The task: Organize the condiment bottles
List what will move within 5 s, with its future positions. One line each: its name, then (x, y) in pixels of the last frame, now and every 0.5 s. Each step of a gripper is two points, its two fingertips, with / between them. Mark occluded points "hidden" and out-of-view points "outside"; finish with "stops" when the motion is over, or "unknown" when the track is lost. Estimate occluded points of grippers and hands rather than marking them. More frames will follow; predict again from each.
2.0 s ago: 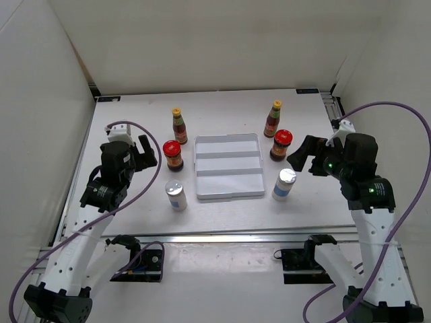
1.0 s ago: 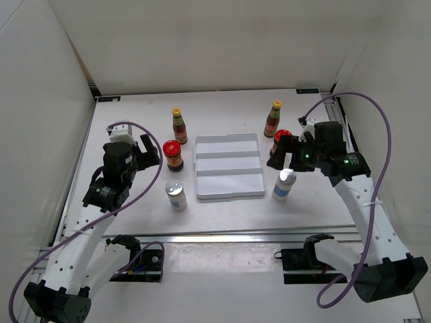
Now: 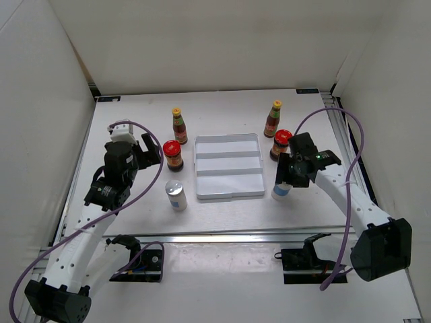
white shaker with silver lid: (284, 184) (273, 177) (257, 170) stops
robot's left gripper: (133, 152)/(156, 147) (127, 154)/(151, 148) (127, 155)/(151, 149) (132, 156)/(156, 151) (140, 156)/(163, 153) (160, 159)/(182, 161) (169, 168)/(190, 173) (162, 175)/(184, 178) (167, 181)/(185, 183) (170, 184)/(186, 186) (173, 168)/(190, 170)
robot's right gripper: (277, 182)/(293, 185) (268, 167)/(285, 166) (251, 173)/(266, 171) (246, 170)/(269, 167) (262, 153)/(287, 152) (263, 158)/(289, 156) (264, 161)/(290, 159) (265, 163)/(290, 162) (264, 164)/(290, 163) stops

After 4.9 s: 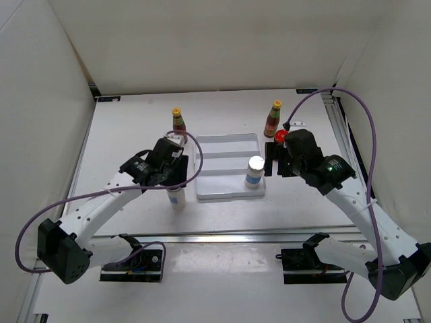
white shaker with silver lid: (175, 192) (194, 180) (204, 175) stops
sauce jar with red lid: (281, 145) (281, 145) (281, 145) (281, 145) (281, 145) (281, 145) (281, 145) (281, 145) (281, 145) (280, 144) (267, 141)
robot's left gripper: (169, 179)/(185, 181) (194, 157)/(209, 161) (199, 163)/(214, 167) (195, 159)/(216, 166) (141, 157)/(167, 162) (136, 160)/(162, 163) (133, 159)/(160, 162) (136, 160)/(162, 164) stops
robot's right gripper: (265, 167)/(291, 165) (267, 167)/(293, 166) (275, 168)/(302, 167) (276, 168)/(302, 168) (291, 159)/(315, 166) (293, 148)/(315, 157) (279, 138)/(302, 144) (276, 136)/(298, 140) (276, 141)/(292, 144) (276, 142)/(292, 144) (257, 134)/(274, 134)

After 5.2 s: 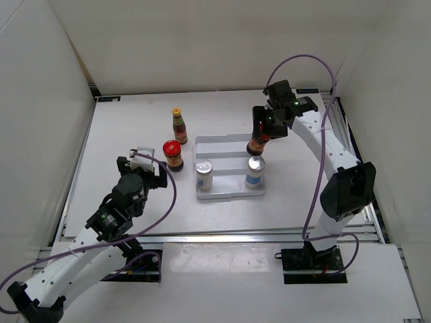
sauce jar with red lid: (259, 140) (255, 148) (253, 152) stops
sauce jar with red lid: (173, 155) (173, 155) (173, 155) (173, 155) (173, 155) (173, 155) (173, 155) (172, 154) (181, 140) (199, 142) (204, 152)
robot's left gripper: (137, 160)/(163, 164) (137, 160)/(163, 164) (137, 160)/(163, 164) (137, 160)/(163, 164) (148, 141)/(173, 143) (158, 144)/(180, 144) (163, 149)/(183, 149) (164, 150)/(181, 149) (174, 123)/(192, 124) (192, 133)/(208, 136) (197, 145)/(212, 149)
robot's right gripper: (254, 137)/(271, 137) (249, 144)/(265, 144) (249, 149)/(265, 148) (248, 134)/(272, 131) (270, 137)/(297, 136) (276, 150)/(303, 149) (275, 152)/(301, 150) (274, 154)/(300, 151) (273, 150)/(300, 147) (275, 152)/(302, 149) (276, 161)/(302, 158)

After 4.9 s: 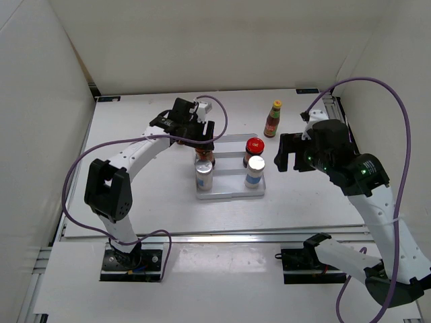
sauce bottle with yellow cap: (273, 120) (273, 120) (273, 120) (273, 120) (273, 120) (273, 120) (273, 120) (276, 121) (270, 121) (256, 122) (250, 131)
robot's left gripper: (197, 143)/(212, 148) (197, 144)/(213, 148) (194, 136)/(214, 142) (162, 124)/(186, 130) (138, 147)/(164, 150) (141, 143)/(167, 146) stops
robot's right gripper: (276, 159)/(302, 156) (277, 165)/(303, 162) (277, 163)/(303, 161) (274, 138)/(301, 139) (264, 115)/(287, 117) (263, 108)/(284, 108) (272, 107)/(285, 108) (273, 108)/(280, 108) (271, 100)/(279, 100) (252, 106)/(259, 106) (247, 121)/(254, 120)

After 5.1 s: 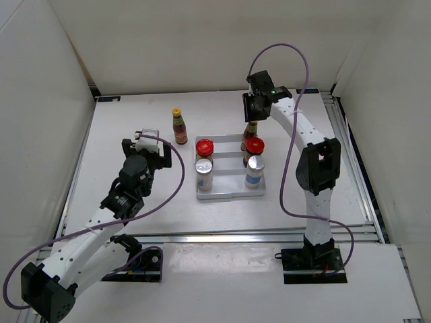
sauce bottle with yellow cap: (179, 127) (179, 127) (179, 127) (179, 127) (179, 127) (179, 127) (182, 126) (196, 117) (206, 121) (206, 129) (203, 133)
robot's left gripper: (140, 142)/(166, 145) (141, 143)/(166, 145) (151, 126)/(175, 127) (171, 116)/(192, 117) (170, 112)/(190, 113) (174, 118)/(184, 118) (174, 118)/(184, 119) (190, 106)/(200, 108) (201, 108)/(211, 111) (202, 119)/(212, 122) (199, 122)/(208, 125)
robot's right gripper: (247, 121)/(254, 120) (243, 110)/(265, 109) (270, 134)/(295, 133) (274, 167)/(298, 165) (273, 171)/(297, 167) (274, 174)/(298, 170) (272, 175)/(296, 171) (271, 176)/(294, 172) (270, 179)/(293, 176) stops

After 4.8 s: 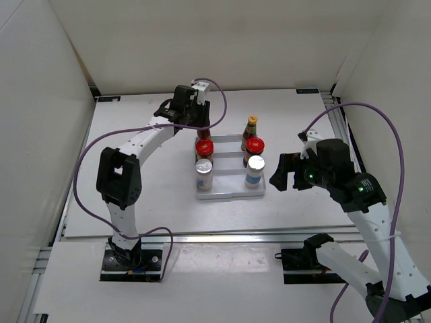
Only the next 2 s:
robot's left gripper: (200, 121)/(209, 123) (196, 121)/(210, 125) (190, 109)/(210, 114) (135, 108)/(162, 110) (115, 162)/(142, 159)
robot's right gripper: (271, 179)/(293, 176) (271, 180)/(294, 176) (274, 177)/(298, 173) (284, 170)/(310, 170) (289, 165)/(316, 171)

